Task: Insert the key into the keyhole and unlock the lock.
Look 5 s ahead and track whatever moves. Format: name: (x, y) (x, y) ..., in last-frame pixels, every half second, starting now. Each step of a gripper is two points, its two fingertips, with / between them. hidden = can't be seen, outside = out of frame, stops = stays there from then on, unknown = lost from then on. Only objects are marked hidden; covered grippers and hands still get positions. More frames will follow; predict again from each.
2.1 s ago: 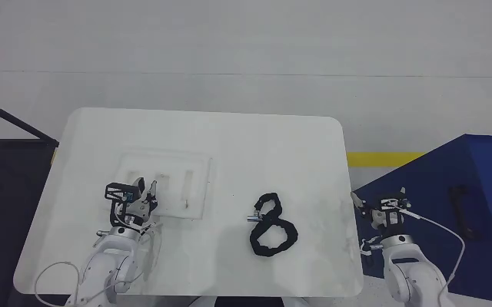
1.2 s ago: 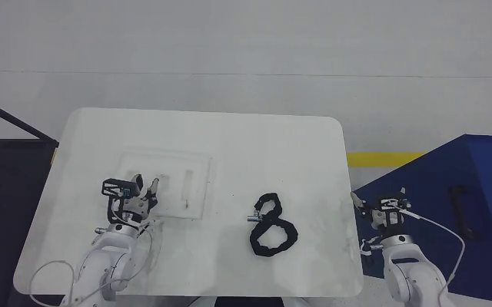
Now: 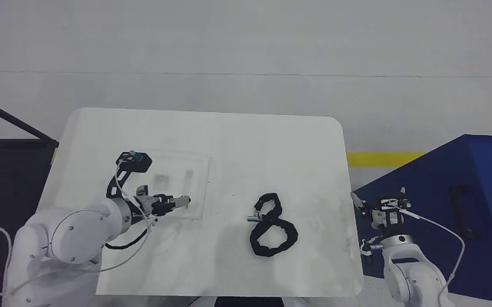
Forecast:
small metal key: (187, 204) hidden hidden hidden hidden hidden hidden hidden (177, 195) (170, 187) (158, 187)
robot's left gripper: (146, 195)/(191, 200) (159, 193)/(203, 200) (165, 196)/(208, 202) (175, 199)/(203, 203) (179, 201)/(194, 202) (180, 201)/(193, 202) (184, 201)/(187, 202) (182, 201)/(182, 201) (171, 192)/(171, 192) (158, 182)/(158, 181) (140, 184)/(140, 184)

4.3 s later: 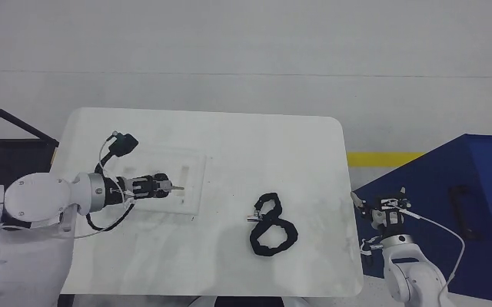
small metal key: (175, 187) (163, 187) (151, 187) (145, 187) stops
black chain lock: (272, 226) (272, 226) (272, 226) (272, 226) (272, 226) (272, 226) (270, 229) (268, 232) (265, 232) (262, 231) (259, 229)
robot's left gripper: (172, 184)/(172, 184) (140, 184)/(140, 184) stops
robot's right gripper: (349, 194)/(398, 188) (349, 194)/(398, 188) (349, 194)/(398, 188) (330, 199)/(374, 188) (270, 240)/(288, 198) (261, 251)/(276, 207) (257, 245)/(275, 204) (259, 239)/(273, 207) (263, 226)/(270, 213) (266, 216)/(270, 210) (262, 217)/(262, 216)

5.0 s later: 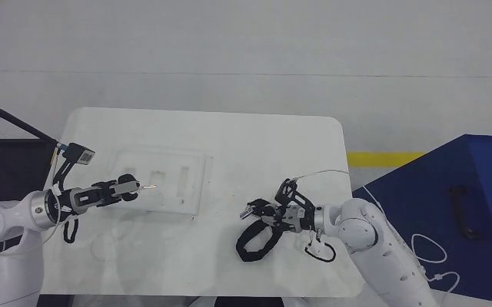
small metal key: (145, 187) (145, 187) (145, 187) (145, 187) (148, 184) (152, 181) (163, 184) (177, 188) (191, 192) (191, 195) (191, 196)
black chain lock: (259, 229) (251, 227) (242, 224) (234, 221) (234, 213) (234, 205) (231, 205) (228, 207) (224, 210) stops
robot's left gripper: (140, 184)/(140, 184) (140, 184)/(140, 184) (140, 184)/(140, 184) (140, 184)/(140, 184) (140, 184)/(140, 184) (142, 183)/(142, 183) (166, 181)/(166, 182) (177, 186)/(177, 186) (186, 189)/(186, 189) (187, 193)/(187, 193) (187, 194)/(186, 194)
robot's right gripper: (262, 217)/(262, 216) (259, 222)/(259, 220) (239, 215)/(240, 214) (233, 207)/(233, 207) (238, 192)/(238, 192) (239, 191)/(240, 191) (228, 197)/(229, 197) (228, 198)/(229, 198) (222, 203)/(223, 203) (221, 205)/(222, 204) (217, 207)/(218, 206)

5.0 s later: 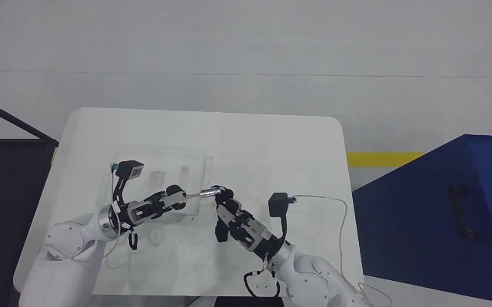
small metal key: (191, 196) (191, 198) (191, 199) (191, 200) (193, 203) (194, 205) stops
black chain lock: (221, 211) (220, 213) (219, 216) (218, 218) (218, 219) (218, 222) (220, 224) stops
robot's left gripper: (187, 194)/(186, 194) (189, 196)/(189, 196) (188, 197)/(188, 197) (187, 198)/(187, 198) (190, 202)/(190, 202) (191, 204)/(191, 204) (191, 204)/(191, 204) (192, 207)/(192, 207) (192, 207)/(192, 207) (194, 210)/(194, 210) (193, 206)/(190, 208)
robot's right gripper: (217, 207)/(218, 206) (219, 209)/(219, 208) (217, 212)/(217, 212) (213, 212)/(213, 211) (212, 216)/(213, 216) (210, 219)/(210, 218) (202, 228)/(220, 212) (205, 228)/(227, 209) (212, 221)/(217, 216) (216, 217)/(217, 217) (214, 215)/(214, 215)

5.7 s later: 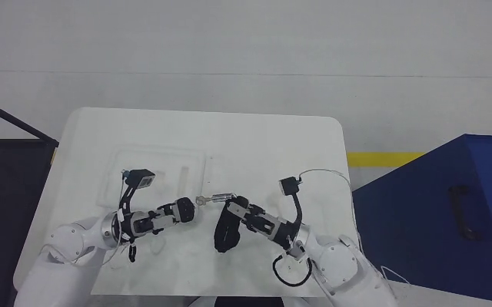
small metal key: (205, 200) (206, 198) (203, 203) (197, 205) (199, 207) (199, 210) (197, 213) (199, 214) (202, 215) stops
robot's left gripper: (194, 207)/(174, 221) (197, 210)/(170, 218) (196, 210)/(167, 213) (191, 209)/(191, 209) (195, 211)/(195, 211) (199, 213)/(170, 207) (201, 215)/(182, 212) (198, 217)/(198, 217) (204, 222)/(204, 223) stops
robot's right gripper: (227, 206)/(227, 205) (232, 202)/(232, 202) (230, 205)/(229, 205) (222, 210)/(222, 210) (222, 213)/(222, 213) (222, 217)/(222, 217) (219, 218)/(219, 218) stops

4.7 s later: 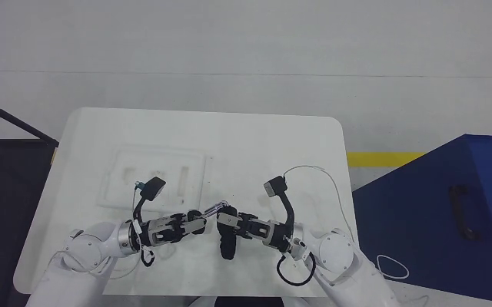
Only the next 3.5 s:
small metal key: (203, 216) (204, 213) (204, 213) (205, 213) (205, 208) (213, 204) (215, 209) (218, 213)
black chain lock: (226, 227) (226, 225) (229, 224) (229, 221) (230, 218) (234, 219) (236, 229) (242, 229)
robot's left gripper: (207, 221)/(207, 221) (207, 217)/(207, 217) (206, 216)/(206, 216) (207, 216)/(207, 217) (206, 210)/(208, 220) (129, 165)/(112, 207) (123, 163)/(101, 202) (123, 163)/(101, 202)
robot's right gripper: (216, 218)/(216, 218) (216, 215)/(216, 215) (221, 213)/(220, 213) (224, 212)/(224, 212) (224, 209)/(223, 209) (238, 201)/(237, 202) (233, 211)/(233, 212) (240, 200)/(265, 202)

